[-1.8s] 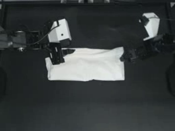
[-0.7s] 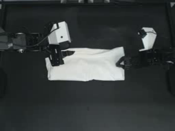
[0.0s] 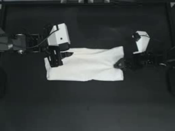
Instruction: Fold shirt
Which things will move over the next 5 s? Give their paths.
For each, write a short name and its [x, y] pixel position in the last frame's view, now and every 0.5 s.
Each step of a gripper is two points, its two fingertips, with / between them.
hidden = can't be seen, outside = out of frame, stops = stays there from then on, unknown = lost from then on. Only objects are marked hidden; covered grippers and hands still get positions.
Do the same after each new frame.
white shirt: [85, 64] [85, 64] [85, 63] [88, 63] [92, 62] [96, 61] [99, 61] [99, 61] [99, 61] [100, 60] [101, 59]
robot's left gripper: [70, 40]/[74, 58] [72, 43]/[76, 61] [81, 53]/[83, 70] [85, 57]/[87, 73] [92, 58]/[94, 73] [102, 60]/[104, 76] [102, 58]/[104, 74] [94, 52]/[96, 69] [79, 56]/[81, 73] [81, 58]/[82, 74] [89, 58]/[91, 74]
robot's right gripper: [111, 66]/[119, 65] [114, 67]/[115, 67] [114, 64]/[114, 63] [115, 63]/[116, 62] [115, 59]/[116, 59] [114, 54]/[115, 53] [119, 54]/[120, 54] [120, 54]/[121, 54] [120, 55]/[121, 54] [119, 52]/[120, 51] [110, 50]/[111, 50]

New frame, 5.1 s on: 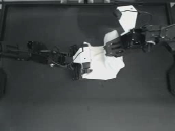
white shirt: [101, 59] [99, 59] [98, 60] [97, 61] [97, 62] stops
robot's left gripper: [90, 58]/[91, 74] [85, 52]/[88, 69] [74, 47]/[77, 65] [67, 48]/[70, 65] [65, 48]/[69, 65] [64, 49]/[67, 66] [61, 43]/[65, 61] [73, 32]/[78, 51] [91, 33]/[95, 52] [98, 39]/[101, 56] [95, 42]/[98, 58]
robot's right gripper: [109, 50]/[110, 50] [108, 53]/[109, 53] [102, 54]/[103, 54] [94, 59]/[95, 58] [88, 63]/[95, 61] [77, 61]/[92, 55] [85, 57]/[100, 49] [99, 54]/[111, 45] [109, 56]/[120, 46] [110, 59]/[120, 48] [111, 60]/[120, 49]

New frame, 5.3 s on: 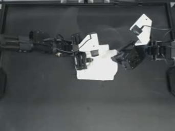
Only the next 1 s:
white shirt: [96, 62] [92, 62] [90, 62]
robot's left gripper: [90, 45]/[93, 61] [82, 46]/[86, 61] [82, 46]/[85, 62]
robot's right gripper: [110, 60]/[119, 49] [102, 63]/[111, 51] [98, 65]/[106, 53]

